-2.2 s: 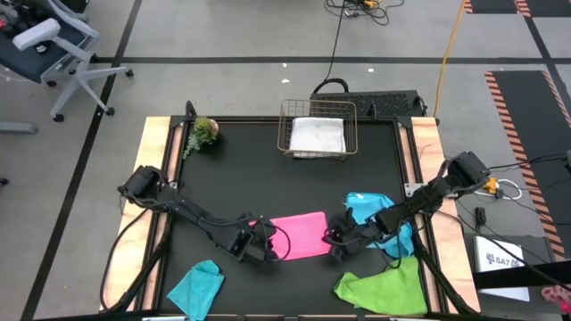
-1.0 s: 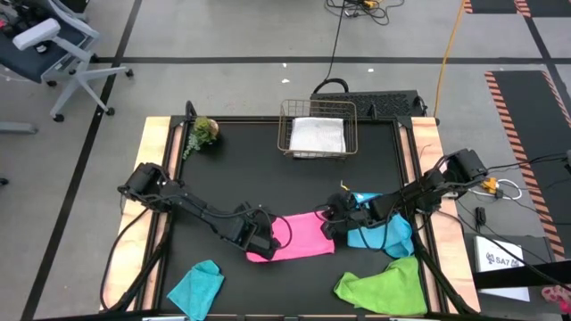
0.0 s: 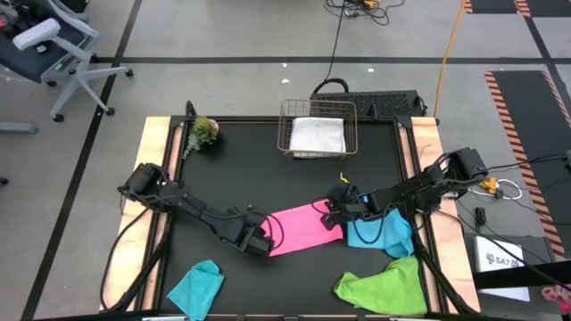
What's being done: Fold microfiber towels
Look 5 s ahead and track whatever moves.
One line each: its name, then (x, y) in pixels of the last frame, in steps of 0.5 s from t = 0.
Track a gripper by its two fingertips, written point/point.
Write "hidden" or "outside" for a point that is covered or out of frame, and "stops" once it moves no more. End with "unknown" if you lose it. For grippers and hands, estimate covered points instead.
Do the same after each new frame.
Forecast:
left gripper: (261, 246)/(262, 242) (263, 245)/(265, 241) (266, 233)/(267, 228) (264, 230)/(265, 226) (264, 231)/(265, 226) (264, 231)/(265, 226) (264, 231)/(265, 226) (264, 231)/(265, 226) (264, 231)/(265, 226) (261, 233)/(263, 221) (261, 234)/(265, 218)
right gripper: (331, 217)/(329, 212) (331, 217)/(329, 212) (331, 217)/(329, 212) (333, 220)/(331, 211) (336, 226)/(334, 206) (332, 232)/(329, 210) (331, 226)/(328, 206) (335, 220)/(330, 201) stops

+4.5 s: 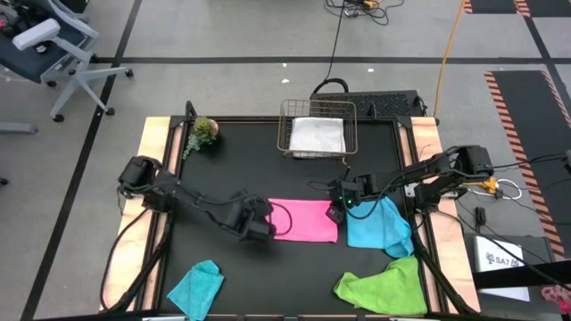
right gripper: (337, 218)/(330, 200) (337, 217)/(331, 202) (336, 214)/(332, 205) (334, 212)/(332, 208) (333, 212)/(331, 208) (334, 210)/(333, 206) (337, 207)/(335, 202) stops

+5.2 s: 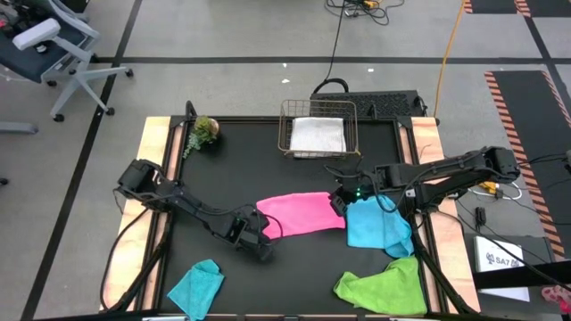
pink microfiber towel: (301, 215) (293, 214) (286, 215) (281, 215) (278, 217) (276, 218) (277, 220) (279, 223) (280, 225) (282, 226) (281, 232)
left gripper: (263, 231)/(265, 226) (263, 231)/(265, 226) (263, 231)/(265, 226) (263, 231)/(265, 226) (261, 234)/(262, 228) (257, 235)/(258, 230) (257, 235)/(259, 230) (261, 236)/(263, 231) (264, 237)/(266, 232) (267, 237)/(269, 233) (266, 243)/(267, 238)
right gripper: (338, 205)/(336, 201) (320, 208)/(317, 203) (301, 209)/(298, 205) (282, 210)/(280, 206) (275, 212)/(271, 204) (285, 218)/(279, 205) (293, 221)/(288, 208) (296, 219)/(292, 209) (299, 217)/(296, 211) (300, 217)/(296, 208) (302, 219)/(296, 205)

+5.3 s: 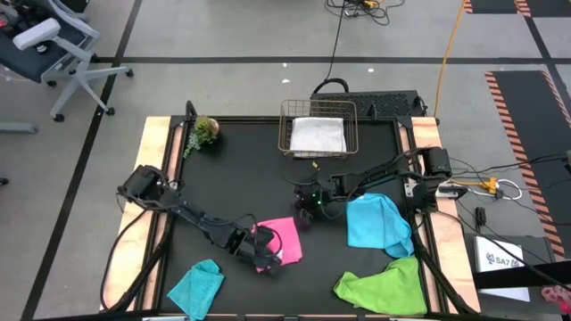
pink microfiber towel: (277, 243) (277, 235) (285, 223) (287, 217) (288, 213) stops
left gripper: (261, 251)/(263, 247) (263, 245)/(265, 241) (270, 235)/(272, 230) (271, 239)/(277, 226) (269, 247)/(277, 228) (261, 246)/(272, 226) (269, 238)/(263, 220) (278, 234)/(263, 218) (281, 233)/(266, 218) stops
right gripper: (304, 220)/(296, 204) (301, 229)/(295, 213) (301, 214)/(298, 209) (303, 208)/(301, 204) stops

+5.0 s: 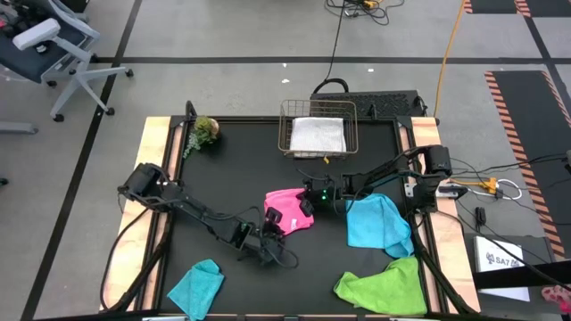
left gripper: (282, 231)/(269, 219) (277, 226)/(272, 222) (274, 225)/(270, 221) (273, 225)/(270, 221) (273, 224)/(270, 221) (273, 224)/(270, 220) (271, 223)/(268, 220) (268, 222)/(265, 219) (269, 225)/(262, 217) (266, 226)/(263, 209) (276, 226)/(276, 205)

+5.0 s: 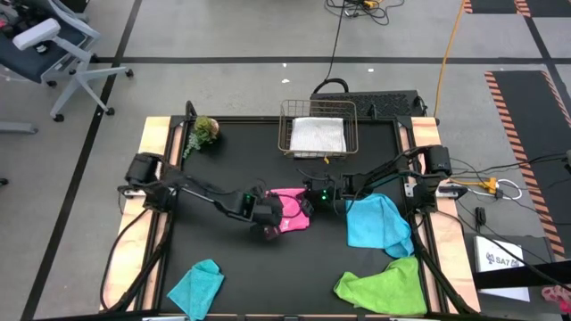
left gripper: (276, 226)/(276, 205) (277, 222)/(278, 211) (280, 218)/(281, 213) (283, 217)/(284, 212) (283, 217)/(284, 212) (283, 217)/(284, 212) (283, 217)/(284, 211) (280, 216)/(282, 205) (274, 212)/(280, 196) (273, 207)/(282, 193) (273, 202)/(284, 189)
right gripper: (305, 205)/(302, 199) (308, 212)/(306, 199) (310, 220)/(310, 202) (311, 223)/(312, 203) (317, 218)/(315, 198) (319, 212)/(314, 193) (318, 209)/(313, 191) stops

